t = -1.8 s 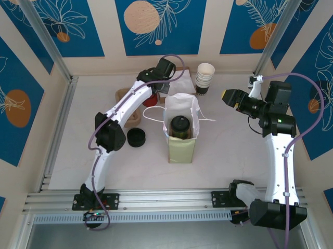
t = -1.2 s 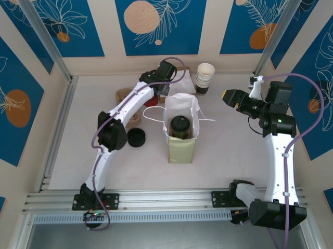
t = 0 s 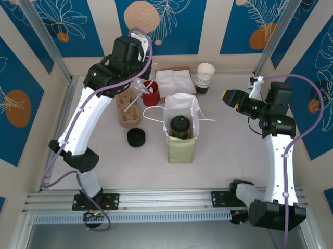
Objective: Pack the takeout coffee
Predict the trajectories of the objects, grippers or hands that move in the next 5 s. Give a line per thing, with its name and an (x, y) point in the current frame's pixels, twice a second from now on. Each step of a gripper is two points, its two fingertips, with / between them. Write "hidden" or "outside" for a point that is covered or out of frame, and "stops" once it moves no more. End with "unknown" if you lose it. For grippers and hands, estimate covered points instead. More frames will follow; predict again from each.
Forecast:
white wrapped straw: hidden hidden (165, 106) (169, 121) (171, 130) (172, 129) (171, 127) (169, 126) (161, 128) (153, 129) (148, 129)
light green paper bag: (181, 128) (181, 128) (181, 128) (181, 128) (181, 128) (181, 128) (180, 128) (177, 128) (168, 130) (158, 131) (155, 131)
coffee cup with black lid: (180, 127) (180, 127) (180, 127) (180, 127) (180, 127) (180, 127) (180, 127) (179, 127) (171, 129) (162, 131) (158, 130)
robot's left gripper: (145, 60)/(146, 61) (153, 74)/(154, 75) (159, 107)/(160, 108) (171, 120)/(175, 126) (162, 110)/(172, 117) (155, 112)/(167, 115) (162, 115)/(169, 116) (162, 112)/(163, 112) (152, 113)/(152, 113) (139, 115)/(139, 115) (134, 115)/(141, 115)
robot's right gripper: (223, 94)/(229, 97) (222, 93)/(229, 97) (221, 93)/(228, 97) (221, 94)/(227, 98) (220, 94)/(226, 98) (220, 95)/(226, 100) (220, 95)/(226, 100) (219, 96)/(225, 100) (206, 96)/(212, 99) (186, 86)/(193, 88) (175, 79)/(183, 80)

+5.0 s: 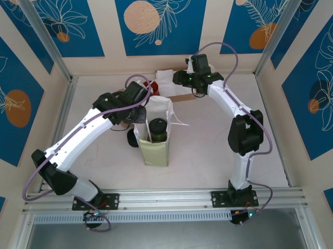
robot's left gripper: (134, 115)/(141, 115) (137, 113)/(149, 114) (145, 111)/(157, 112) (147, 105)/(158, 108) (144, 102)/(156, 106) (143, 102)/(155, 105) (141, 104)/(153, 108) stops
robot's right gripper: (175, 79)/(183, 80) (167, 76)/(176, 76) (165, 81)/(174, 80) (167, 82)/(177, 80) (170, 86)/(179, 84) (173, 82)/(176, 82) (171, 82)/(178, 81) (173, 82)/(178, 81) (173, 82)/(178, 82) (174, 83)/(176, 83) (174, 81)/(175, 81)

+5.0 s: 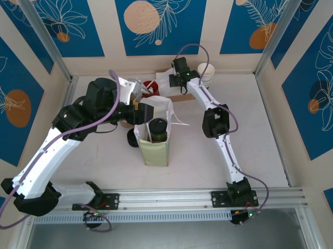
white napkin: (171, 81) (168, 54) (167, 63) (153, 93) (150, 111) (153, 120) (156, 126) stops
robot's left gripper: (141, 106)/(153, 110) (138, 104)/(151, 107) (125, 103)/(141, 105) (124, 106)/(139, 107) (128, 110)/(140, 111) (130, 111)/(141, 112) (132, 113)/(143, 115) (131, 114)/(142, 115) (132, 114)/(143, 115) (131, 113)/(143, 114) (127, 97)/(141, 98)
robot's right gripper: (174, 80)/(175, 80) (175, 51)/(175, 51) (177, 53)/(177, 53) (162, 86)/(162, 86) (154, 105)/(155, 105) (162, 117)/(162, 117) (165, 121)/(165, 121) (166, 121)/(166, 121) (163, 120)/(165, 120) (161, 116)/(168, 115) (166, 99)/(175, 98)

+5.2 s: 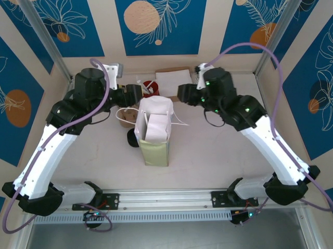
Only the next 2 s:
robot's left gripper: (125, 88)/(140, 88) (95, 81)/(118, 79) (78, 117)/(97, 110) (84, 117)/(103, 114) (92, 114)/(110, 113)
robot's right gripper: (180, 89)/(189, 89) (221, 90)/(236, 94) (222, 114)/(240, 119) (216, 115)/(234, 117) (211, 116)/(228, 116)

